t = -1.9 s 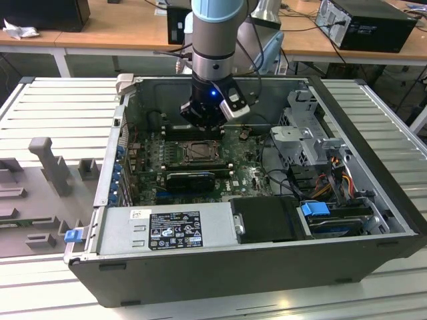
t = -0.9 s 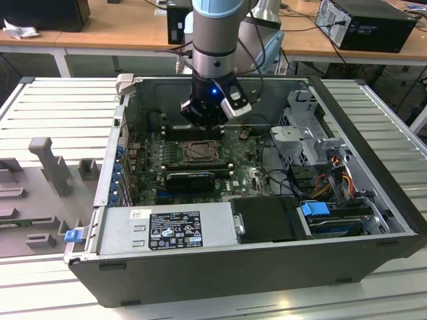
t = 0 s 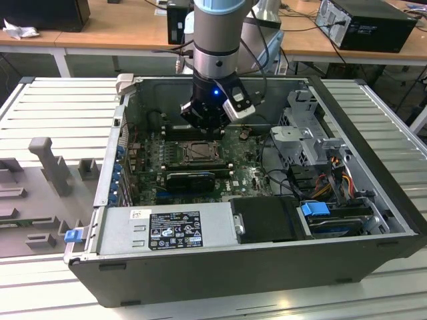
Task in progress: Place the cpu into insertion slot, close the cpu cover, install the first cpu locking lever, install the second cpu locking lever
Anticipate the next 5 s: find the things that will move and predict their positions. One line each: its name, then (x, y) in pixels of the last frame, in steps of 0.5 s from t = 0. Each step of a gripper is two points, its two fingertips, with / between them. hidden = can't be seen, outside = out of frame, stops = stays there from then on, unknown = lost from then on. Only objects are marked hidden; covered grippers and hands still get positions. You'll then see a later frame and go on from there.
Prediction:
gripper: (209, 147)/(208, 147) (210, 152)/(209, 152) (210, 157)/(210, 157) (211, 163)/(211, 163) (208, 164)/(208, 164) (203, 163)/(202, 163) (200, 163)/(200, 163) (199, 162)/(199, 162) (197, 164)/(197, 164) (195, 165)/(195, 165) (195, 168)/(195, 168)

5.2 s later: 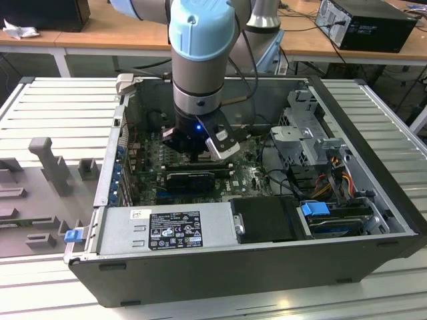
gripper: (194, 168)/(194, 168) (192, 168)/(191, 168) (188, 170)/(187, 170) (186, 172)/(186, 172) (185, 172)/(185, 172) (185, 172)/(184, 172) (184, 171)/(184, 171) (183, 171)/(183, 171) (182, 170)/(182, 170) (182, 168)/(182, 168) (182, 165)/(182, 165)

